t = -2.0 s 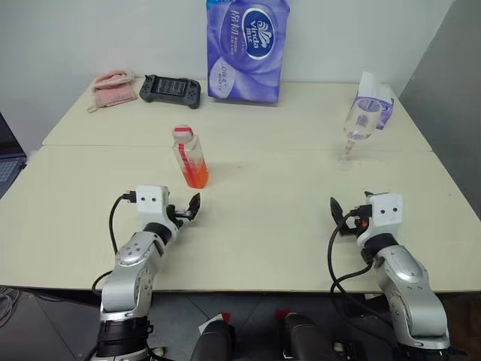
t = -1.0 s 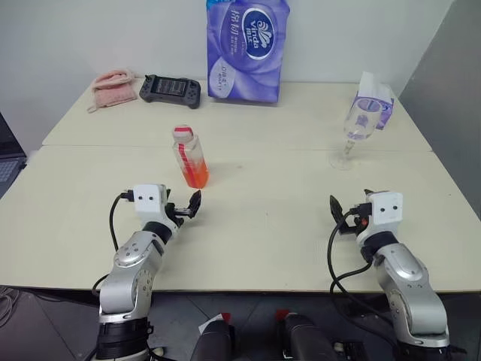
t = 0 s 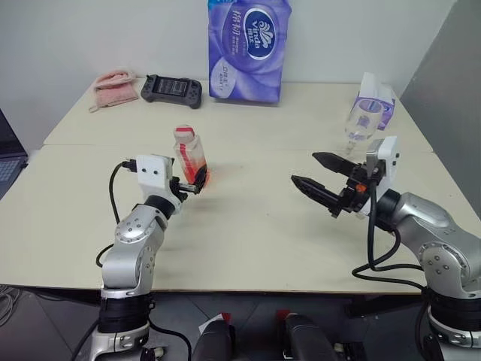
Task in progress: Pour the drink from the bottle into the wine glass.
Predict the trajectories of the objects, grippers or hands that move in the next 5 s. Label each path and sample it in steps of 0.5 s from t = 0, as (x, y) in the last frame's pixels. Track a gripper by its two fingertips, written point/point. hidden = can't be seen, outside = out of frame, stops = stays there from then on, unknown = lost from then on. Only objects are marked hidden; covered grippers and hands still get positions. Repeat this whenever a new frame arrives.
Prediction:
clear bottle of orange drink: (191, 159) (191, 159) (190, 158) (189, 158) (202, 160) (262, 171) (271, 179) (270, 179) (272, 179) (275, 190) (273, 185)
bottle cap with red stripe: (183, 134) (183, 134) (182, 133) (180, 132) (195, 135) (260, 144) (271, 152) (271, 152) (273, 153) (275, 165) (272, 159)
left gripper: (174, 159)/(206, 164) (171, 142)/(203, 147) (170, 140)/(200, 143) (172, 141)/(198, 141) (187, 142)/(212, 145) (260, 148)/(274, 165) (269, 155)/(283, 175) (268, 155)/(281, 175) (271, 156)/(283, 176) (277, 168)/(289, 191) (270, 162)/(285, 184)
right gripper: (291, 177)/(312, 154) (286, 174)/(308, 153) (287, 172)/(311, 150) (288, 170)/(313, 150) (284, 171)/(308, 150) (252, 159)/(274, 134) (249, 163)/(271, 139) (254, 156)/(273, 141) (256, 159)/(273, 141) (262, 177)/(264, 155) (269, 180)/(283, 156)

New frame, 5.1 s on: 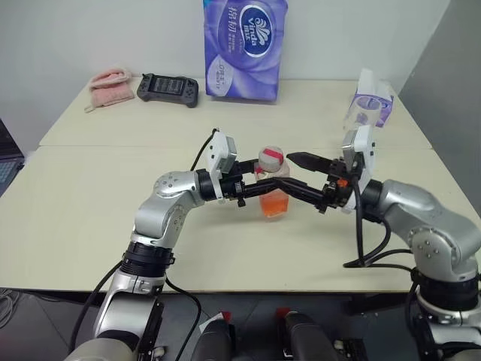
right gripper: (271, 180)/(286, 156) (261, 170)/(278, 150) (258, 162)/(273, 146) (257, 163)/(274, 146) (258, 160)/(280, 142) (259, 158)/(286, 137) (270, 159)/(284, 141) (290, 168)/(297, 143) (259, 166)/(280, 141) (257, 159)/(280, 135) (265, 163)/(288, 139)

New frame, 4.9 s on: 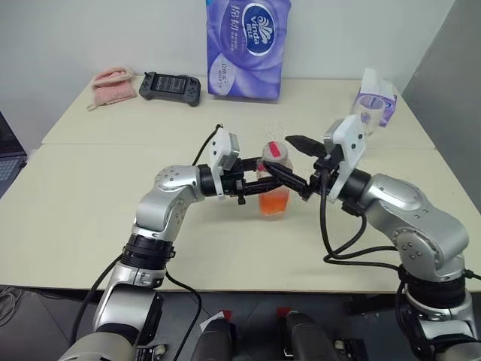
clear bottle of orange drink: (274, 180) (272, 181) (272, 181) (272, 182) (272, 182) (274, 184) (274, 184) (234, 146) (184, 137) (177, 141) (177, 141)
bottle cap with red stripe: (275, 153) (273, 154) (273, 154) (291, 121) (314, 80) (351, 197) (355, 208) hidden (356, 209) (356, 209) hidden
left gripper: (271, 159)/(286, 179) (270, 159)/(286, 180) (270, 159)/(286, 180) (270, 159)/(286, 180) (270, 159)/(286, 180) (271, 162)/(288, 182) (271, 162)/(288, 182) (227, 128)/(247, 137) (171, 119)/(192, 121) (164, 129)/(189, 132) (179, 154)/(204, 164)
right gripper: (262, 162)/(285, 138) (278, 166)/(299, 143) (258, 162)/(278, 137) (278, 123)/(296, 108) (305, 74)/(320, 71) (337, 189)/(358, 187) (330, 193)/(364, 187) (294, 177)/(318, 149) (273, 170)/(295, 140) (274, 174)/(296, 145) (284, 191)/(307, 167)

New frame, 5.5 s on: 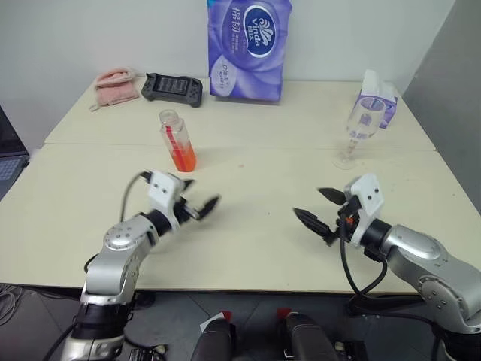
clear bottle of orange drink: (178, 141) (173, 142) (173, 142) (173, 142) (171, 142) (163, 144) (163, 144) (174, 141) stops
clear wine glass: (359, 132) (355, 131) (355, 131) (355, 131) (350, 131) (323, 131) (277, 135) (243, 147) stops
left gripper: (195, 180)/(219, 196) (233, 168)/(252, 193) (237, 165)/(255, 191) (236, 164)/(254, 190) (233, 166)/(252, 193) (221, 182)/(240, 208) (193, 202)/(217, 223) (168, 209)/(196, 226) (171, 200)/(199, 219) (142, 183)/(176, 189) (129, 167)/(164, 165)
right gripper: (293, 208)/(317, 189) (327, 169)/(359, 161) (325, 159)/(356, 154) (326, 151)/(355, 148) (327, 145)/(351, 144) (308, 145)/(323, 143) (270, 149)/(279, 147) (240, 161)/(248, 157) (236, 169)/(261, 156) (260, 184)/(279, 160) (271, 201)/(286, 168)

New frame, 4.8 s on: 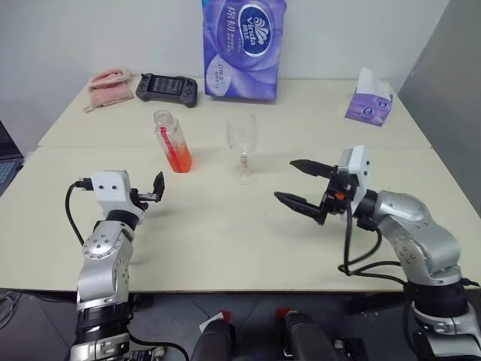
clear bottle of orange drink: (173, 141) (175, 141) (174, 141) (172, 141) (172, 139) (177, 130) (186, 115) (193, 105) (198, 100) (200, 97) (201, 94)
left gripper: (125, 173)/(162, 171) (136, 160)/(170, 159) (146, 150)/(176, 151) (153, 143)/(180, 144) (158, 137)/(182, 138) (165, 128)/(186, 131) (178, 111)/(198, 120) (188, 96)/(206, 112) (193, 86)/(204, 108) (191, 80)/(197, 106) (188, 78)/(191, 104)
right gripper: (274, 193)/(290, 162) (268, 199)/(284, 166) (266, 195)/(285, 163) (267, 192)/(287, 161) (269, 185)/(290, 156) (272, 170)/(296, 144) (275, 154)/(301, 128) (275, 148)/(301, 124) (273, 149)/(299, 125) stops

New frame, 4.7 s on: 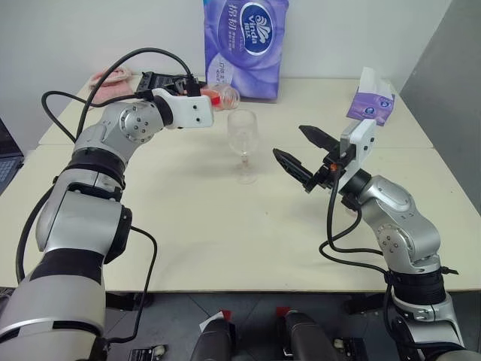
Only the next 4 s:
clear bottle of orange drink: (201, 95) (201, 93) (202, 92) (202, 91) (202, 92) (202, 92) (201, 78) (164, 89) (158, 135)
left gripper: (189, 79)/(195, 105) (187, 77)/(189, 103) (189, 76)/(190, 101) (191, 74)/(190, 100) (191, 75)/(190, 101) (191, 75)/(190, 101) (194, 66)/(205, 88) (152, 90)/(176, 92) (144, 132)/(169, 132)
right gripper: (273, 150)/(298, 126) (273, 150)/(299, 127) (273, 150)/(299, 127) (273, 150)/(299, 127) (274, 149)/(300, 127) (274, 150)/(300, 127) (273, 151)/(299, 129) (268, 187)/(288, 157) (266, 201)/(283, 170)

